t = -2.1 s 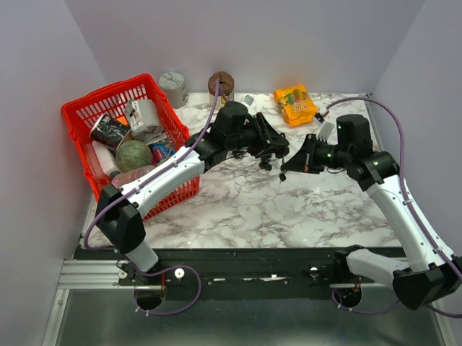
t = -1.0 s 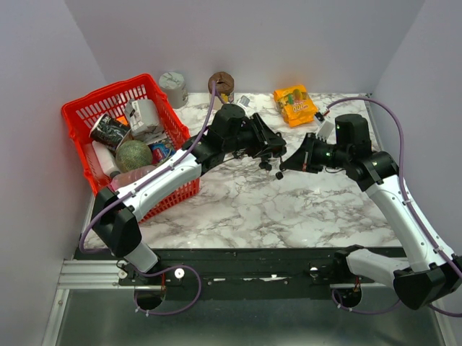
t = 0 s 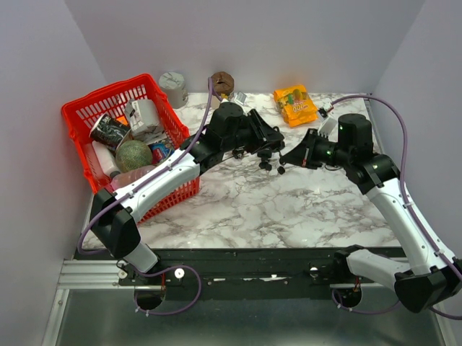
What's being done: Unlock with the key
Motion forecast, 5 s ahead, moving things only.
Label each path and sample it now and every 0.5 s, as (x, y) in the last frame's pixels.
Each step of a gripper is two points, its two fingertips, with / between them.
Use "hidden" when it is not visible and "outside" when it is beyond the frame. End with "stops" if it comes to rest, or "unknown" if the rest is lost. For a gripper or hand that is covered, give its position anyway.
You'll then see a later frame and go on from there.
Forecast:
orange padlock with keys: (279, 144) (279, 141) (281, 138) (281, 135) (283, 129) (285, 124) (281, 137) (274, 155) (272, 159) (269, 158) (268, 152)
robot's left gripper: (275, 143)/(284, 137) (276, 140)/(285, 133) (278, 140)/(287, 134) (278, 137)/(287, 131) (282, 130)/(289, 126) (285, 122)/(292, 119) (282, 130)/(288, 128) (279, 155)/(279, 157) (277, 158)/(275, 159) (276, 157)/(274, 160) (266, 143)/(272, 147)
robot's right gripper: (284, 157)/(284, 157) (283, 154)/(283, 154) (284, 148)/(284, 148) (284, 144)/(284, 144) (287, 140)/(287, 140) (289, 134)/(289, 134) (290, 135)/(298, 133) (291, 129)/(295, 117) (281, 147)/(279, 137) (276, 148)/(275, 145) (272, 137)/(272, 136)

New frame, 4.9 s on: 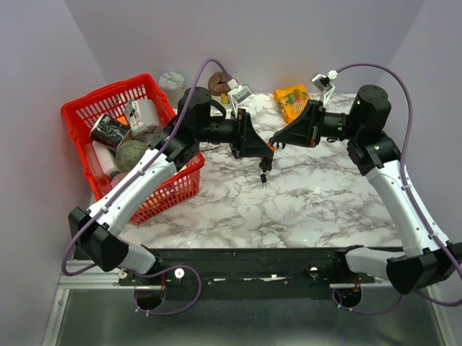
orange padlock with keys: (269, 153) (266, 149) (263, 158) (267, 174) (271, 191) (268, 190) stops
robot's left gripper: (270, 146)/(274, 150) (259, 140)/(270, 145) (256, 158)/(268, 160) (278, 190)/(288, 191) (272, 198)/(282, 198) (264, 190)/(275, 191) (259, 183)/(275, 187) (253, 143)/(276, 151) (219, 128)/(243, 132) (213, 136)/(237, 140) (212, 135)/(236, 139)
robot's right gripper: (273, 140)/(273, 139) (271, 134)/(272, 134) (285, 132)/(298, 134) (295, 143)/(310, 147) (296, 146)/(311, 150) (293, 152)/(309, 155) (293, 167)/(309, 170) (287, 173)/(302, 178) (258, 180)/(275, 184) (257, 184)/(274, 186) (257, 189)/(271, 189)

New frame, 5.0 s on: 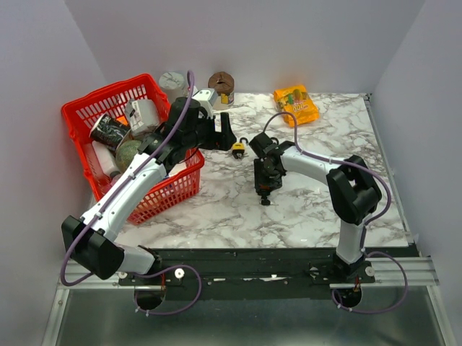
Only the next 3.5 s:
orange padlock with keys: (266, 189) (279, 187) (293, 162) (296, 150) stops
robot's left gripper: (212, 135)/(236, 139) (211, 136)/(235, 139) (202, 131)/(226, 132) (191, 124)/(216, 122) (189, 123)/(214, 120) (183, 121)/(209, 118) (167, 121)/(195, 117) (162, 126)/(190, 122)
robot's right gripper: (258, 189)/(270, 189) (275, 189)/(287, 190) (296, 161)/(307, 162) (290, 148)/(301, 149) (286, 148)/(305, 151) (290, 132)/(311, 135) (311, 124)/(334, 128) (322, 128)/(347, 129)

